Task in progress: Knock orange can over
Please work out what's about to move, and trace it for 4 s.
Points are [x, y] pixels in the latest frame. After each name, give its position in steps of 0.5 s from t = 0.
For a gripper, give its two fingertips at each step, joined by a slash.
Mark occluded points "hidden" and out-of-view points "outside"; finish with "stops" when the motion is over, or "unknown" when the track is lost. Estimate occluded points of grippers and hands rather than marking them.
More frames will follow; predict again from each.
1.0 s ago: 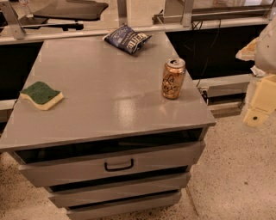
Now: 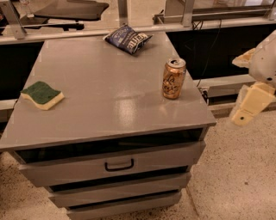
orange soda can: [174, 79] [174, 79] [174, 79] [174, 79] [166, 77] [153, 74] [134, 71] [135, 73] [137, 70]
robot gripper: [233, 124]/[234, 62] [207, 114]/[218, 61] [185, 107]/[199, 60] [166, 101]/[180, 60] [150, 93]/[164, 52] [135, 83]/[150, 44] [124, 76]/[140, 36] [135, 78]/[150, 37] [157, 80]/[169, 37]

